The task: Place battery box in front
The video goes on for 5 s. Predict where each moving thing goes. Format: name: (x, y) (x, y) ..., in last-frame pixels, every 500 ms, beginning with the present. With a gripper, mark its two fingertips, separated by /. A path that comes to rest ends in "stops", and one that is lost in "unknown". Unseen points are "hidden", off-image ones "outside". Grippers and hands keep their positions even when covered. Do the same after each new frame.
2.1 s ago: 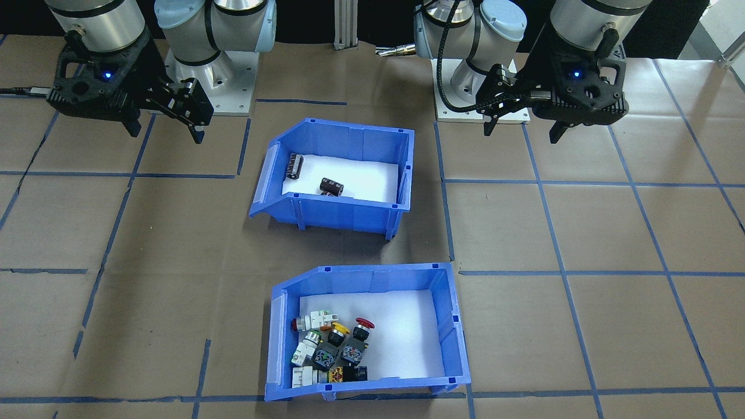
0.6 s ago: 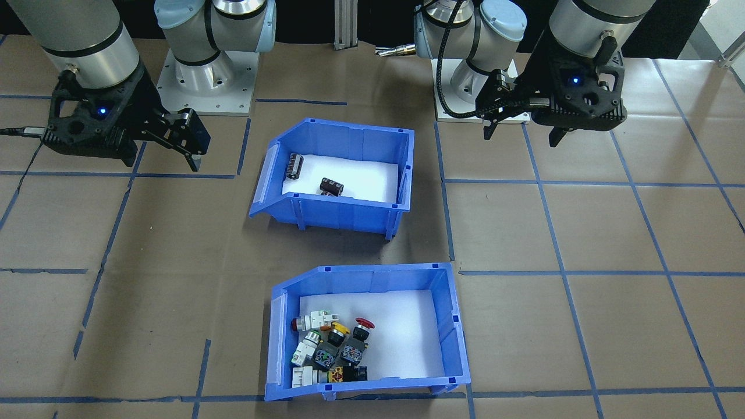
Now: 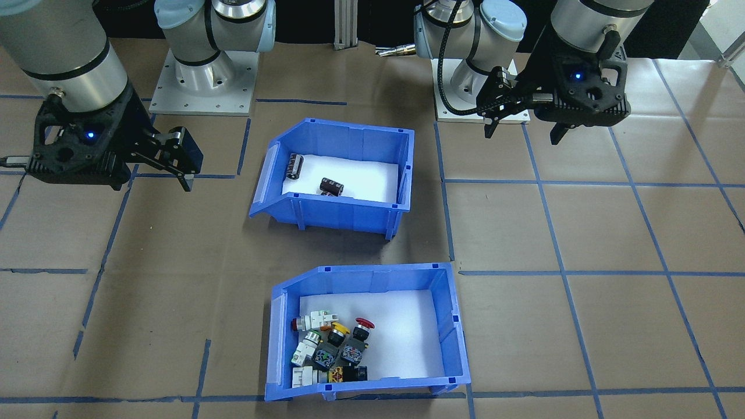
blue bin with colourful push buttons: (367, 332) (367, 332) (367, 332) (367, 332) (367, 332) (367, 332) (367, 332) (367, 334) (353, 338) (293, 340) (185, 337)
left gripper: (118, 190)/(187, 191) (201, 228)/(252, 218) (285, 266)/(316, 246) (352, 296)/(367, 268) (367, 300)/(377, 273) (383, 304)/(388, 279) (395, 305)/(396, 283) (395, 293)/(395, 285) (382, 293)/(383, 287) (322, 293)/(324, 286) (213, 289)/(216, 282)
right gripper: (488, 137)/(554, 144) (471, 125)/(527, 125) (455, 114)/(500, 105) (436, 105)/(471, 91) (413, 106)/(438, 92) (389, 107)/(404, 93) (370, 110)/(377, 96) (364, 120)/(370, 108) (359, 134)/(363, 125) (355, 141)/(358, 135) (353, 140)/(355, 134)

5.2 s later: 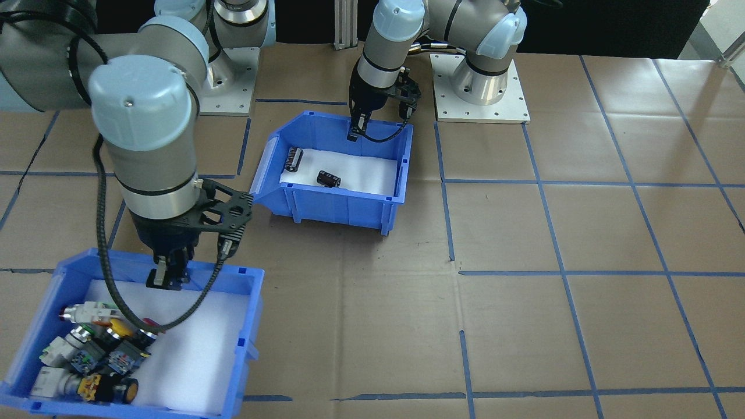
blue bin with black batteries: (335, 172) (356, 183) (371, 234) (384, 289) (377, 322) (342, 325) (315, 327) stops
blue bin with colourful push buttons: (137, 335) (93, 282) (81, 263) (72, 247) (67, 239) (67, 239) (68, 238) (74, 233) (110, 219) (146, 205) (182, 191)
left gripper: (164, 287)/(169, 280) (102, 229)/(106, 223) (86, 209)/(91, 204) (76, 194)/(81, 189) (70, 185)/(76, 180) (70, 185)/(76, 180) (71, 185)/(76, 180) (78, 182)/(83, 177) (115, 171)/(119, 165) (153, 159)/(156, 154) (191, 149)/(193, 144)
right gripper: (353, 140)/(354, 134) (372, 149)/(373, 143) (387, 196)/(388, 190) (401, 248)/(403, 241) (396, 279)/(397, 272) (364, 285)/(365, 278) (340, 291)/(341, 281) (353, 291)/(354, 267) (398, 246)/(413, 223) (444, 202)/(471, 179) (484, 161)/(525, 140)

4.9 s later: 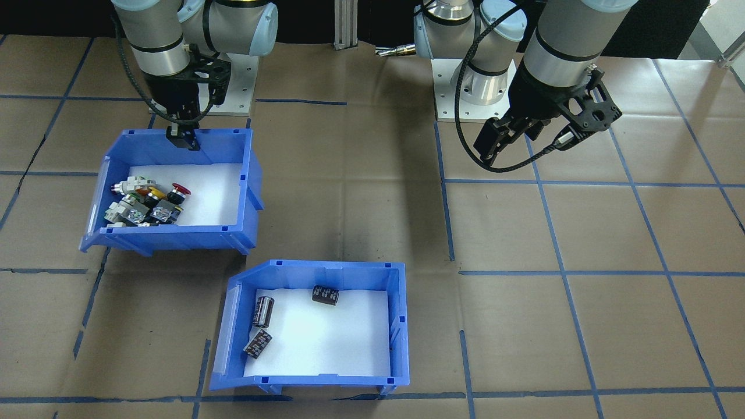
blue bin with colourful push buttons: (178, 192) (219, 187) (257, 182) (273, 186) (289, 190) (296, 190) (301, 190) stops
left gripper: (186, 149)/(189, 144) (229, 145)/(230, 139) (270, 141)/(270, 135) (291, 147)/(291, 141) (311, 152)/(311, 146) (317, 153)/(317, 147) (321, 153)/(321, 148) (307, 156)/(309, 144) (285, 159)/(289, 139) (211, 160)/(248, 139) (153, 159)/(214, 143)
right gripper: (484, 162)/(524, 140) (482, 150)/(533, 140) (481, 140)/(542, 141) (483, 146)/(545, 147) (485, 152)/(548, 153) (485, 152)/(547, 154) (484, 152)/(546, 154) (484, 151)/(546, 152) (484, 149)/(546, 150) stops

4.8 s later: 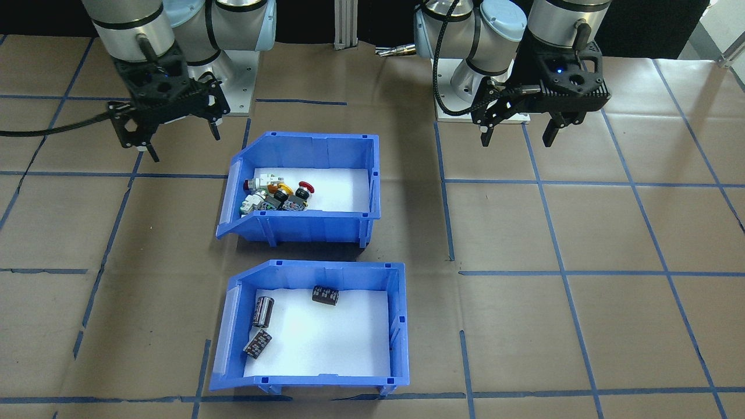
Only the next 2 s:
left gripper: (156, 161)/(218, 140) (148, 156)/(209, 148) (140, 152)/(200, 156) (135, 152)/(195, 162) (133, 155)/(194, 165)

